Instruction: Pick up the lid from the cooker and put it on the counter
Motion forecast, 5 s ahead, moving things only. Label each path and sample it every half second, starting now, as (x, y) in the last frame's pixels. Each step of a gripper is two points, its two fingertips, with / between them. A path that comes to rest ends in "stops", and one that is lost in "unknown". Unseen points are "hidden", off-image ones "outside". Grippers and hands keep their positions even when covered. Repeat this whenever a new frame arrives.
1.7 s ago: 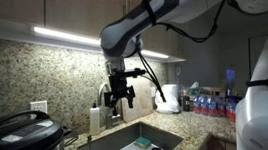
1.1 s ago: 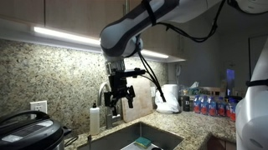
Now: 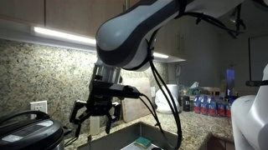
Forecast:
gripper: (107, 132)/(80, 136) (102, 131)/(73, 130) (84, 127)/(55, 123) (72, 114)/(46, 105) (45, 106)/(15, 93) outside (30, 108)/(1, 85) (51, 121)/(32, 105) (40, 122)/(19, 107) (24, 120)/outside (22, 122)/outside

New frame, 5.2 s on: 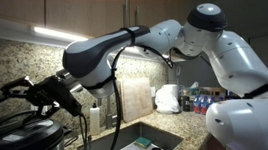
black pressure cooker lid: (27, 133) (27, 133) (26, 132) (25, 132) (23, 131) (23, 129) (22, 128) (22, 127) (23, 126) (26, 124) (27, 123)
gripper: (22, 122)/outside (20, 122)/outside (14, 121)/outside outside outside outside outside outside outside outside (9, 111)/(5, 108)

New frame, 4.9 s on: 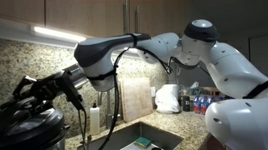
black pressure cooker lid: (28, 123) (24, 124) (20, 121) (20, 119) (20, 118) (21, 116) (23, 114) (32, 112) (47, 115) (61, 114) (75, 113)
gripper: (6, 111)/(2, 108) (3, 115)/outside outside outside outside (4, 96)/(2, 92) (3, 98)/(0, 94) (17, 95)/(15, 91) (42, 99)/(39, 96) (52, 98)/(49, 95) (67, 98)/(64, 95)

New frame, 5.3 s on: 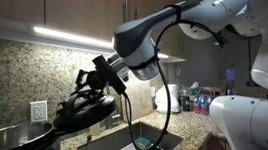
black pressure cooker lid: (85, 112) (93, 110) (102, 107) (111, 104) (111, 108) (116, 112) (127, 111) (139, 108) (151, 106) (159, 103) (168, 99)
gripper: (75, 98)/(72, 95) (90, 101)/(88, 98) (98, 94)/(96, 92) (102, 91)/(100, 89) (102, 96)/(100, 94) (107, 102)/(105, 100) (119, 100)/(117, 98) (132, 96)/(131, 94) (145, 98)/(144, 96) (159, 96)/(158, 94) (166, 92)/(165, 90)

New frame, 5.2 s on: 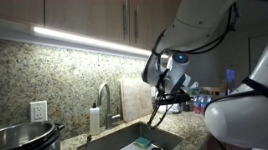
black pressure cooker lid: (171, 98) (171, 99) (175, 103) (178, 101) (180, 101) (181, 103) (180, 104) (180, 105) (182, 106) (185, 110) (187, 115)
gripper: (167, 90)/(166, 88) (166, 91)/(165, 89) (170, 97)/(169, 95) (175, 94)/(174, 92) (176, 95)/(176, 94) (177, 97)/(176, 96) (176, 100)/(176, 98) (178, 99)/(178, 97) (180, 99)/(179, 97) (185, 103)/(184, 101) (185, 108)/(185, 106)

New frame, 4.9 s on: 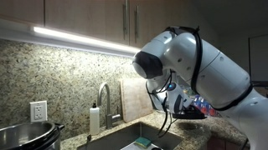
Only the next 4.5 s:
black pressure cooker lid: (188, 114) (186, 120) (184, 120) (182, 122) stops
gripper: (186, 106)/(186, 105) (183, 111)/(183, 110) (181, 110)/(180, 109) (180, 115)/(178, 109) (176, 116)/(174, 106) (177, 114)/(173, 106) (187, 113)/(180, 105) (178, 113)/(168, 106) (187, 111)/(172, 106) (189, 111)/(174, 107)

